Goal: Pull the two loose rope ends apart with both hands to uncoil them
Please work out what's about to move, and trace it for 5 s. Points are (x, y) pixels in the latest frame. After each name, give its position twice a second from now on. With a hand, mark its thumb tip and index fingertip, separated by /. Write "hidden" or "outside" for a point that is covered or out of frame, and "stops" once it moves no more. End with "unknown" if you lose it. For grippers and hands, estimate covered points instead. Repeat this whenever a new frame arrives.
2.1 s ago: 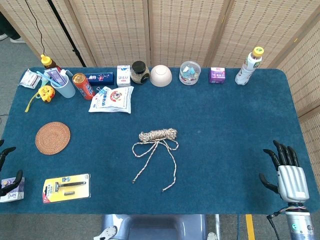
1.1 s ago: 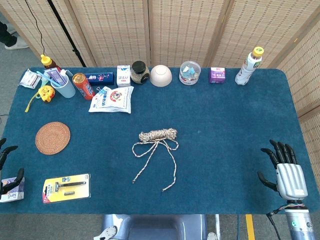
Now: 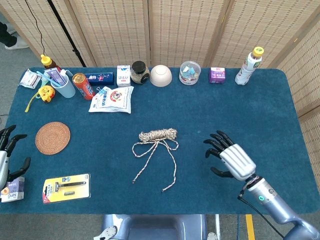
right robot hand: (211, 168)/(206, 157) (187, 172)/(182, 166) (179, 169)/(175, 166) (176, 169)/(172, 167) (174, 170)/(169, 168) (173, 170)/(168, 168) (173, 170)/(168, 167) (173, 171)/(168, 168) (175, 171)/(170, 169) (176, 171)/(171, 169) (177, 171)/(173, 170)

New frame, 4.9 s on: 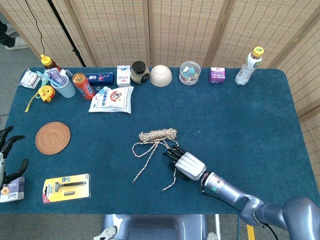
left robot hand: (26, 159)/(25, 136) (26, 159)/(25, 136) (26, 158)/(24, 136) (26, 158)/(23, 136) (26, 158)/(23, 136) (26, 158)/(25, 136) (34, 157)/(36, 136) (53, 156)/(60, 140) (63, 156)/(71, 141) (72, 158)/(80, 145) (90, 161)/(101, 151)

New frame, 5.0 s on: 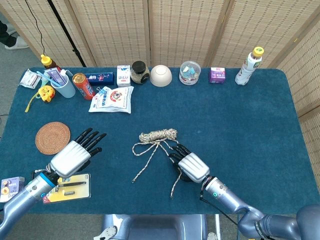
left robot hand: (90, 161)/(101, 151) (111, 165)/(123, 160) (128, 169)/(137, 166) (137, 170)/(143, 170) (139, 170)/(146, 169) (143, 170)/(149, 170) (144, 170)/(148, 170) (146, 171)/(149, 171) (146, 170)/(149, 170) stops
right robot hand: (181, 173)/(179, 171) (182, 173)/(179, 171) (182, 173)/(181, 170) (186, 171)/(183, 168) (186, 171)/(185, 168) (187, 171)/(186, 168) stops

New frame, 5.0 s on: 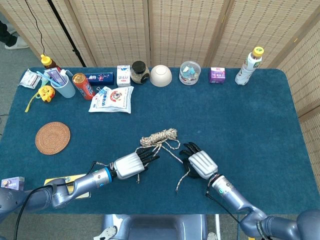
beige braided rope bundle: (160, 145) (160, 145) (160, 145) (159, 147) (155, 151) (150, 149) (150, 149) (149, 148) (147, 146) (145, 145) (143, 143)
left robot hand: (145, 169)/(147, 169) (143, 167)/(146, 166) (138, 163)/(140, 161) (122, 153)/(125, 150) (109, 147)/(111, 144) (98, 140)/(101, 137) (85, 134)/(87, 131) (69, 127)/(70, 123) (53, 121)/(54, 118) (35, 116)/(36, 113) (28, 113)/(28, 109)
right robot hand: (190, 171)/(187, 168) (190, 171)/(188, 168) (191, 170)/(189, 167) (195, 167)/(193, 164) (201, 163)/(200, 160) (209, 159)/(207, 155) (218, 157)/(217, 152) (225, 155)/(224, 151) (230, 155)/(230, 151) (237, 155)/(237, 151) (237, 155)/(237, 151)

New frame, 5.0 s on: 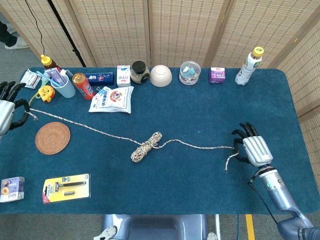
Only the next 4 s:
beige braided rope bundle: (143, 143) (145, 144) (145, 146) (144, 147) (146, 147) (147, 147) stops
left robot hand: (28, 113)/(28, 109) (56, 116)/(57, 113) (82, 129)/(87, 113) (83, 140)/(92, 105) (71, 137)/(77, 101) (68, 135)/(73, 99) (58, 138)/(59, 100) (34, 152)/(29, 115) (18, 167)/(9, 134)
right robot hand: (237, 155)/(237, 151) (217, 155)/(216, 151) (199, 157)/(195, 144) (194, 158)/(190, 128) (196, 160)/(194, 125) (202, 160)/(194, 126) (212, 157)/(204, 123) (231, 157)/(230, 122) (246, 162)/(249, 129)

